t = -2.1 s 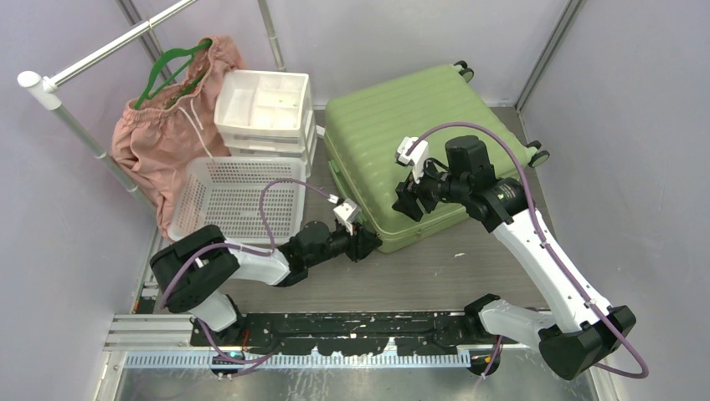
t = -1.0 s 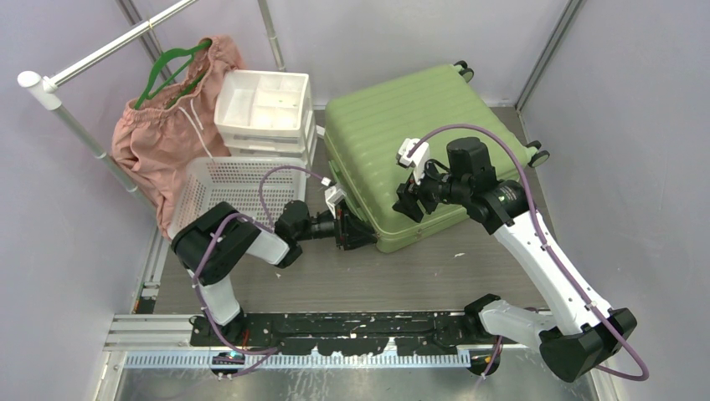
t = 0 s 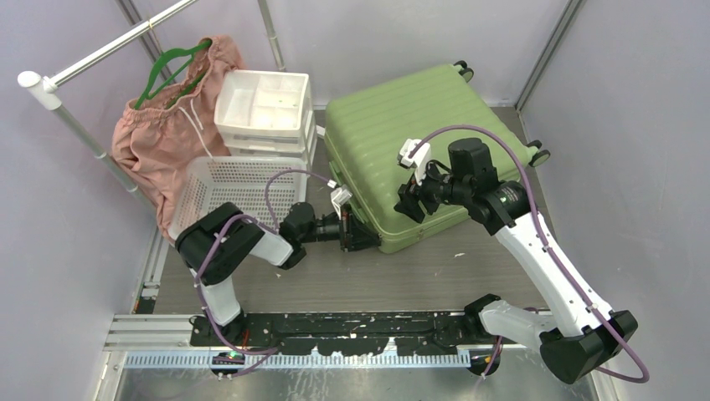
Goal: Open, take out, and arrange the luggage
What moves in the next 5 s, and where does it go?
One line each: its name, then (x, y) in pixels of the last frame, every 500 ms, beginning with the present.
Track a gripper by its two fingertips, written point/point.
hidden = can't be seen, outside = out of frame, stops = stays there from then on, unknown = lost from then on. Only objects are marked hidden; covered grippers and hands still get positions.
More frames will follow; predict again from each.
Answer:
robot's left gripper: (381, 238)/(382, 242) (383, 240)/(388, 245) (378, 235)/(383, 238) (379, 236)/(380, 237) (369, 231)/(370, 231) (361, 222)/(362, 222) (352, 209)/(353, 209) (345, 198)/(346, 198) (337, 188)/(339, 188) (325, 175)/(326, 175) (336, 196)/(349, 196)
robot's right gripper: (396, 207)/(407, 186) (396, 207)/(408, 186) (397, 207)/(408, 187) (397, 208)/(408, 187) (397, 207)/(409, 187) (397, 207)/(409, 187) (397, 207)/(409, 187) (398, 207)/(410, 187) (398, 207)/(411, 187) (400, 208)/(412, 187) (406, 223)/(419, 200)

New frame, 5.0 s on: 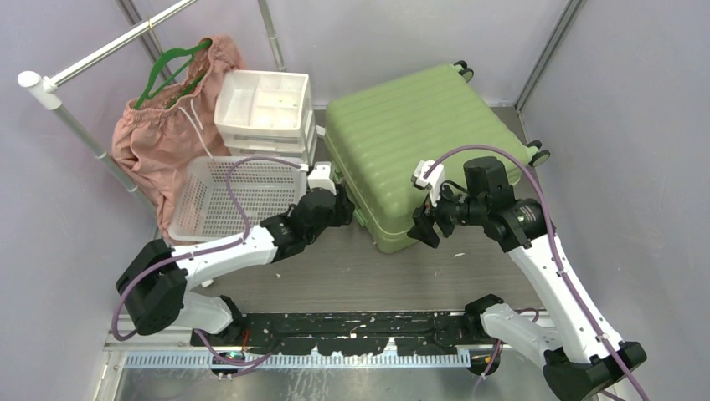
green hard-shell suitcase: (420, 154) (420, 154) (420, 154) (420, 154) (425, 156) (447, 162) (454, 164) stops
robot's left gripper: (338, 203)/(351, 203) (335, 211)/(350, 207) (339, 205)/(350, 201) (349, 204)/(354, 202) (354, 206)/(358, 205) (404, 237)/(409, 236) (395, 279)/(408, 283) (355, 235)/(378, 250) (376, 221)/(391, 236) (383, 216)/(394, 227) (392, 214)/(396, 218)
robot's right gripper: (408, 232)/(420, 209) (412, 242)/(423, 220) (413, 247)/(423, 225) (413, 247)/(424, 225) (416, 247)/(427, 223) (423, 249)/(434, 223) (424, 250)/(437, 225) (416, 265)/(423, 240) (413, 275)/(417, 249) stops

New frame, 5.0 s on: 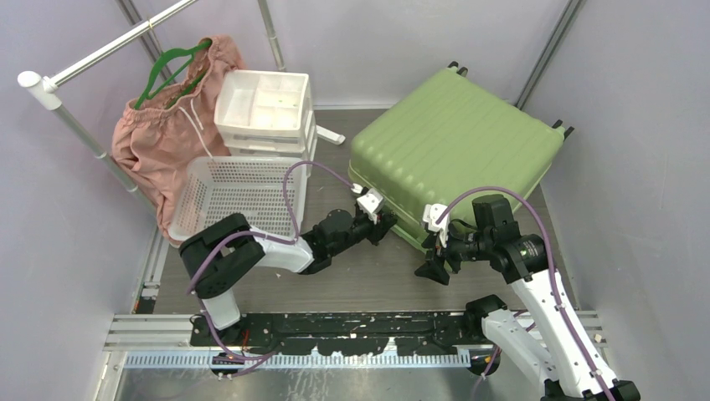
green hard-shell suitcase: (454, 164) (454, 164) (454, 164) (454, 164) (454, 165) (458, 169) (462, 173) (465, 178) stops
robot's left gripper: (393, 215)/(396, 218) (391, 213)/(391, 213) (372, 202)/(373, 202) (367, 198)/(367, 198) (365, 196)/(365, 197) (360, 193)/(361, 193) (353, 197)/(354, 198) (362, 216)/(362, 216) (352, 201)/(363, 205) (340, 197)/(355, 203) (335, 194)/(352, 200)
robot's right gripper: (415, 271)/(421, 246) (415, 271)/(421, 246) (407, 272)/(411, 246) (388, 238)/(394, 219) (385, 229)/(392, 215) (390, 225)/(392, 222) (403, 242)/(405, 239) (433, 269)/(434, 265) (426, 287)/(423, 263) (461, 174)/(478, 159) (577, 157)/(579, 156)

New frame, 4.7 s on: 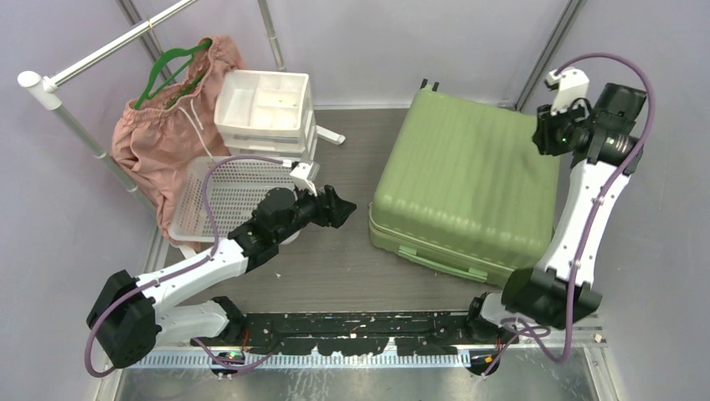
green hard-shell suitcase: (467, 183) (467, 183) (461, 182) (439, 180) (427, 177) (430, 176) (454, 170) (464, 170) stops
robot's left gripper: (335, 197)/(354, 203) (339, 193)/(353, 198) (332, 197)/(344, 201) (319, 200)/(332, 203) (331, 225)/(338, 227) (356, 227)/(363, 230) (416, 224)/(423, 228) (393, 243)/(405, 259) (406, 247)/(416, 264) (419, 245)/(427, 260) (426, 250)/(428, 253)
robot's right gripper: (535, 138)/(545, 135) (576, 161)/(577, 161) (555, 161)/(556, 161) (501, 125)/(502, 124) (504, 134)/(520, 125) (465, 212)/(476, 200) (464, 219)/(475, 205) (461, 225)/(471, 206) (457, 235)/(468, 214) (454, 238)/(465, 219) (453, 240)/(464, 221)

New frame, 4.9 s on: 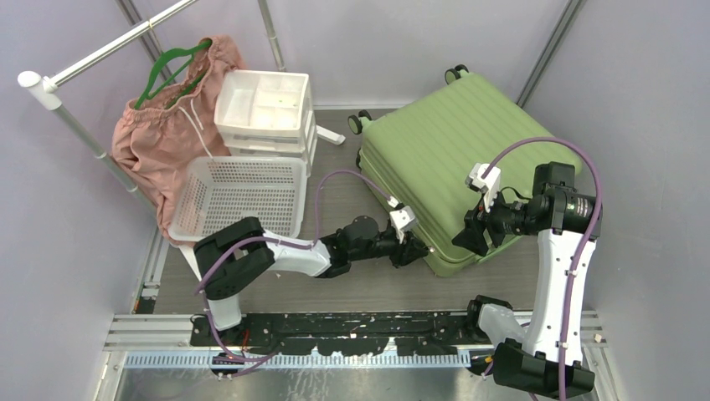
robot's left gripper: (425, 247)/(428, 253) (430, 253)/(430, 254) (415, 243)/(416, 244) (387, 214)/(388, 214) (366, 188)/(367, 188) (354, 166)/(355, 167) (345, 158)/(352, 160) (330, 142)/(357, 143) (336, 139)/(353, 118) (350, 125)/(357, 105) (351, 121)/(357, 99)

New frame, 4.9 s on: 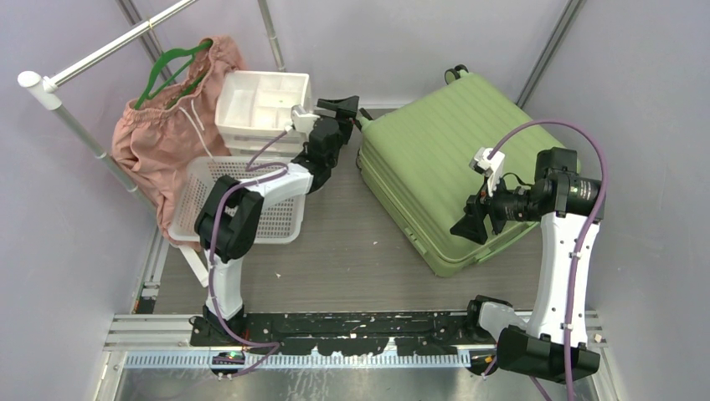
green hard-shell suitcase: (464, 170) (464, 170) (464, 170) (464, 170) (464, 170) (464, 170) (461, 173) (457, 181) (451, 188) (450, 186) (460, 173)
robot's left gripper: (351, 120)/(357, 98) (350, 126)/(357, 104) (356, 132)/(364, 109) (360, 138)/(370, 112) (359, 137)/(372, 111) (359, 132)/(367, 114) (359, 136)/(367, 118) (351, 156)/(360, 137) (340, 181)/(356, 164) (307, 193)/(329, 186) (352, 238)/(368, 242)
robot's right gripper: (451, 229)/(463, 210) (451, 230)/(463, 210) (451, 230)/(463, 210) (451, 231)/(463, 210) (451, 232)/(464, 210) (451, 233)/(464, 210) (451, 233)/(464, 209) (445, 236)/(453, 214) (434, 269)/(434, 263) (451, 281)/(453, 274) (470, 246)/(475, 241)

